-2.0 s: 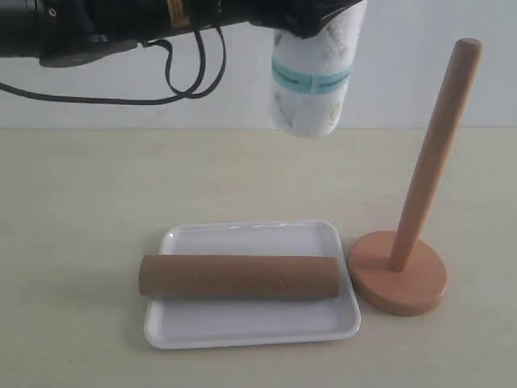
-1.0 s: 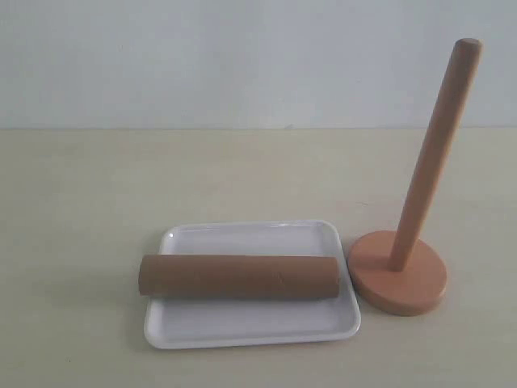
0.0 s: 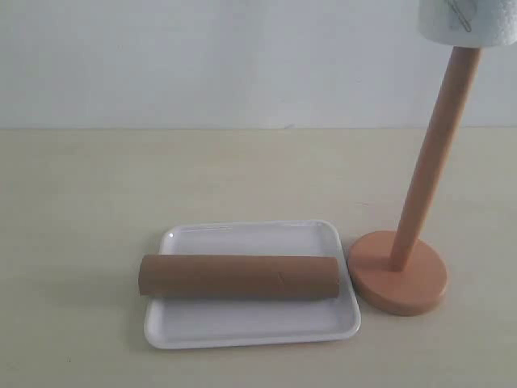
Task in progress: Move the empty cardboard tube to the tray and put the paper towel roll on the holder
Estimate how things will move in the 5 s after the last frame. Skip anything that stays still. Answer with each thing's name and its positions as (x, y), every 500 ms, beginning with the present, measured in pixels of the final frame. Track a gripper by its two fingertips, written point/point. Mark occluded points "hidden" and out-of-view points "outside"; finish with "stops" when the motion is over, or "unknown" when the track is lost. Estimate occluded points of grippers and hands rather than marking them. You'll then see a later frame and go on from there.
white patterned paper towel roll: (470, 15) (459, 20) (461, 32) (462, 43) (464, 54) (465, 67) (455, 88) (445, 98) (444, 107) (441, 133) (437, 158)
wooden paper towel holder: (415, 206) (415, 206) (415, 206) (415, 206) (415, 206) (415, 206) (414, 206) (414, 206) (417, 209) (418, 213) (419, 217)
robot's left gripper: outside outside outside outside outside outside outside (457, 14)/outside (448, 46)/(515, 68) (438, 100)/(497, 128) (433, 123)/(490, 153)

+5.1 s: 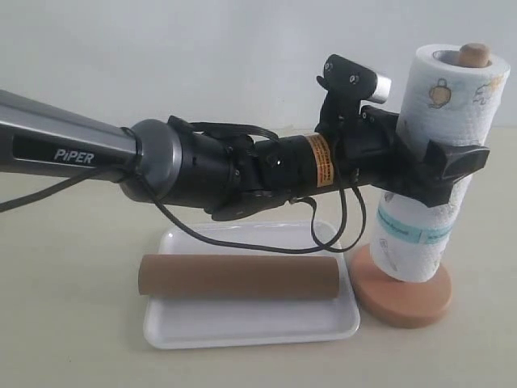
white patterned paper towel roll: (436, 163) (437, 163) (435, 171) (433, 182) (431, 190) stops
robot's left gripper: (434, 123)/(490, 153) (435, 123)/(491, 152) (433, 114)/(508, 153) outside outside outside outside outside outside outside outside

